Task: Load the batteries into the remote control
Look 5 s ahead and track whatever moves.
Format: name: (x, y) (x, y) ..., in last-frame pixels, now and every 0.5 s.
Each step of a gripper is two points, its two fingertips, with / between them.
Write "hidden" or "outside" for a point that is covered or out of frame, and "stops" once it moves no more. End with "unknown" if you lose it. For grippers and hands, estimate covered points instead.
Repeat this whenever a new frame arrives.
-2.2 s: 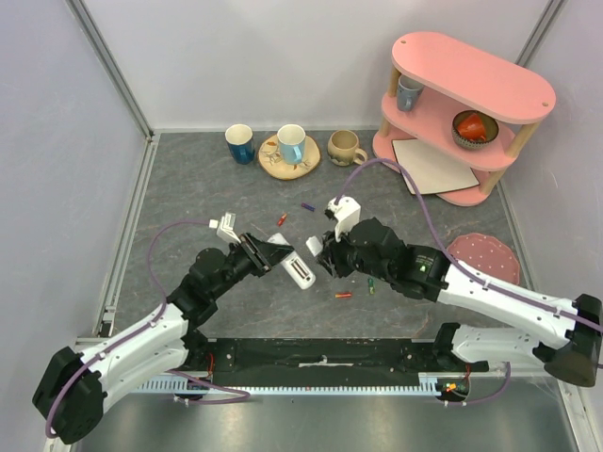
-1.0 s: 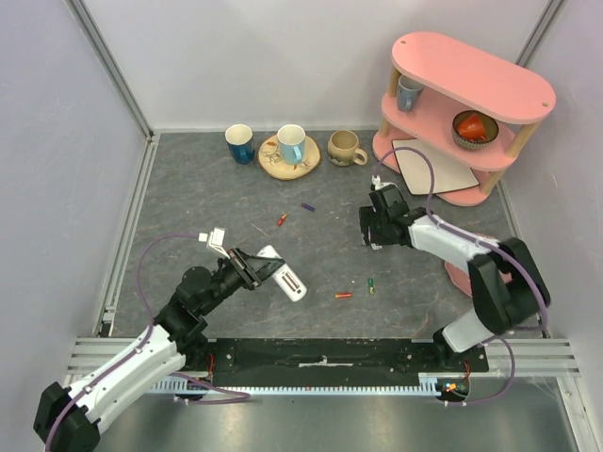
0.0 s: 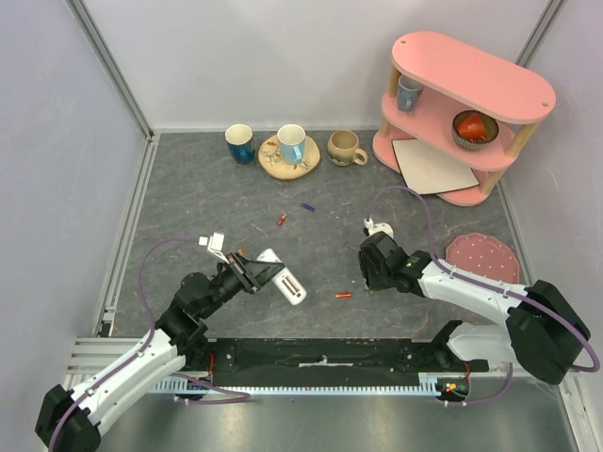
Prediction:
white remote control: (282, 277) (282, 277) (282, 277) (282, 278) (284, 278) (288, 278) (297, 272) (297, 272) (292, 274) (284, 275) (275, 272)
green battery: (371, 285) (371, 285) (371, 285) (371, 285) (363, 274) (347, 260) hidden hidden (334, 273) (360, 262) (349, 261)
robot's left gripper: (280, 264)/(283, 263) (281, 264)/(283, 264) (281, 264)/(283, 264) (281, 264)/(283, 264) (281, 265)/(283, 264) (287, 265)/(290, 265) (299, 259)/(300, 259) (298, 256)/(298, 256) (291, 261)/(292, 262) (283, 261)/(284, 261) (271, 258)/(273, 258)
robot's right gripper: (365, 282)/(380, 279) (366, 284)/(380, 281) (367, 285)/(378, 283) (366, 282)/(375, 280) (366, 280)/(367, 279) (341, 247)/(342, 247) (307, 280)/(308, 280) (319, 266)/(320, 266) (330, 254)/(331, 254) (364, 254)/(364, 255) (356, 253)/(356, 254)

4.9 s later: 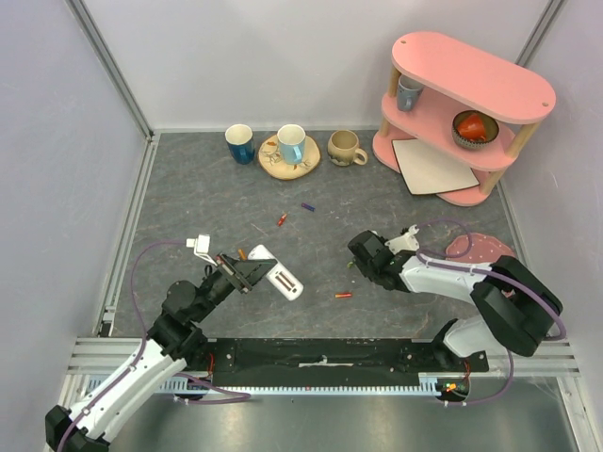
white remote control: (275, 272) (273, 272) (271, 273) (263, 272) (260, 275) stops
green battery: (352, 263) (333, 249) (318, 235) (308, 227) hidden hidden hidden hidden hidden hidden hidden
robot's left gripper: (273, 259)/(275, 259) (270, 259)/(272, 258) (270, 260)/(272, 260) (258, 259)/(261, 259) (255, 264)/(259, 263) stops
robot's right gripper: (359, 257)/(359, 258) (345, 245)/(348, 250) (316, 221)/(329, 226) (311, 227)/(316, 225) (294, 211)/(295, 210) (297, 217)/(298, 217) (308, 206)/(324, 202) (339, 213)/(352, 210) (347, 215)/(354, 214) (352, 218)/(352, 218) (353, 232)/(353, 232)

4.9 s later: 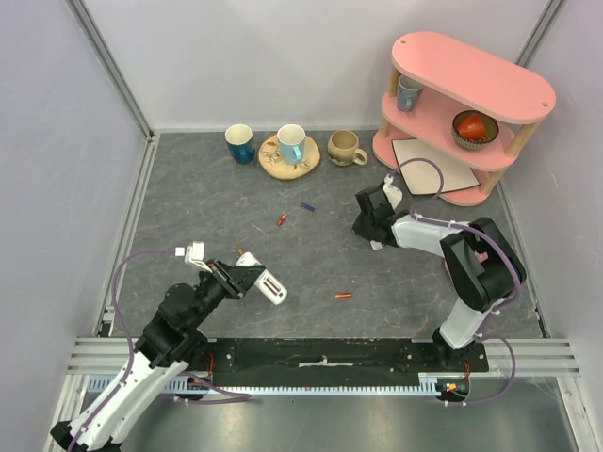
robot's right gripper: (357, 230)/(357, 230) (342, 240)/(342, 240) (338, 237)/(341, 241) (333, 229)/(345, 240) (323, 230)/(348, 221) (317, 225)/(337, 212) (320, 225)/(338, 214) (320, 226)/(336, 217) (322, 228)/(337, 219) stops

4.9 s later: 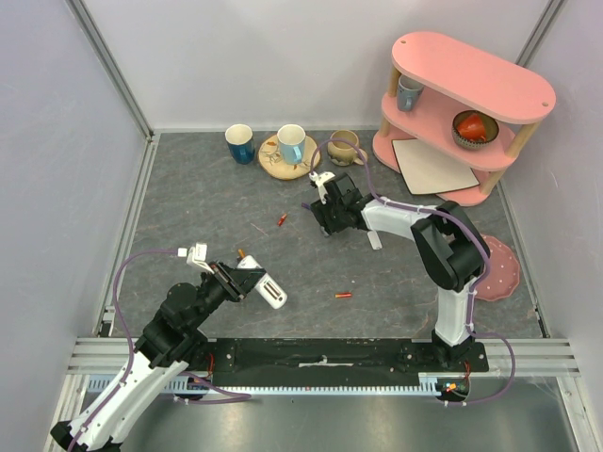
green battery: (324, 231) (324, 230) (325, 228) (332, 222) (336, 228) (339, 234) (339, 240) (339, 242) (339, 243) hidden hidden
robot's right gripper: (323, 230)/(338, 221) (322, 228)/(334, 220) (326, 230)/(337, 224) (334, 222)/(345, 228) (341, 228)/(349, 239) (341, 234)/(349, 244) (336, 235)/(347, 247) (335, 224)/(351, 231) (332, 229)/(345, 222) (334, 243)/(342, 238) (338, 245)/(343, 241)

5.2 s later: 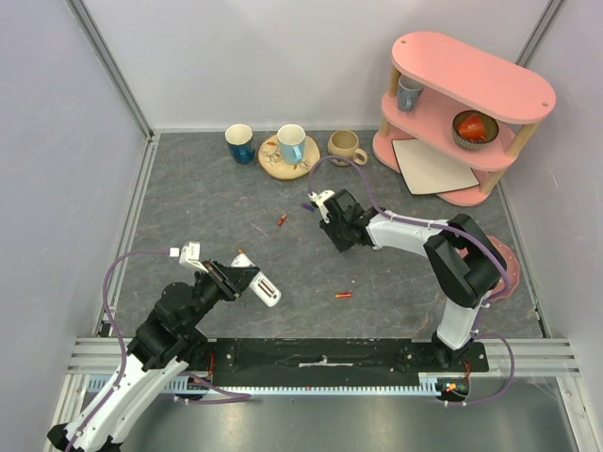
white remote control: (255, 280) (257, 281) (258, 280) (274, 268) (290, 262) (299, 259) (302, 260) (304, 262) stops
green battery: hidden hidden hidden (319, 237) (316, 252) (310, 264) (308, 266) (309, 270) stops
robot's left gripper: (253, 268)/(257, 267) (254, 268)/(258, 267) (255, 268)/(259, 267) (272, 257)/(275, 256) (289, 248)/(292, 247) (301, 245)/(303, 244) (302, 244)/(303, 244) (304, 251)/(305, 249) stops
robot's right gripper: (338, 245)/(342, 242) (337, 247)/(343, 243) (340, 247)/(340, 247) (331, 232)/(331, 232) (315, 263)/(315, 263) (315, 277)/(315, 277) (314, 274)/(314, 274) (317, 274)/(317, 274) (319, 277)/(319, 277) stops

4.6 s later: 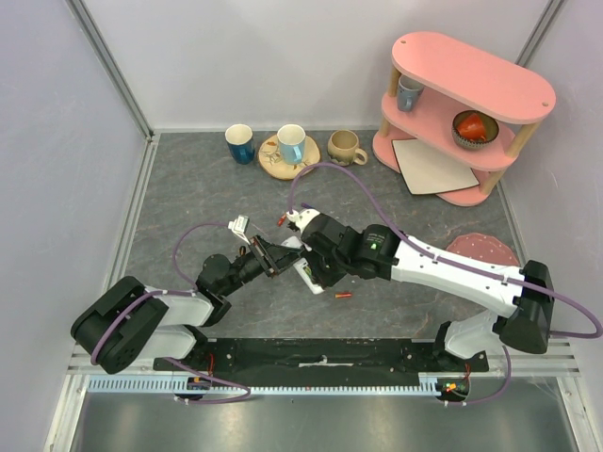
robot's right gripper: (316, 278)/(316, 278) (314, 279)/(314, 279) (312, 279)/(313, 278) (308, 279)/(313, 275) (305, 278)/(312, 272) (305, 276)/(313, 269) (305, 281)/(313, 275) (303, 283)/(313, 276) (301, 263)/(316, 255) (322, 250)/(339, 244) (315, 276)/(326, 267)

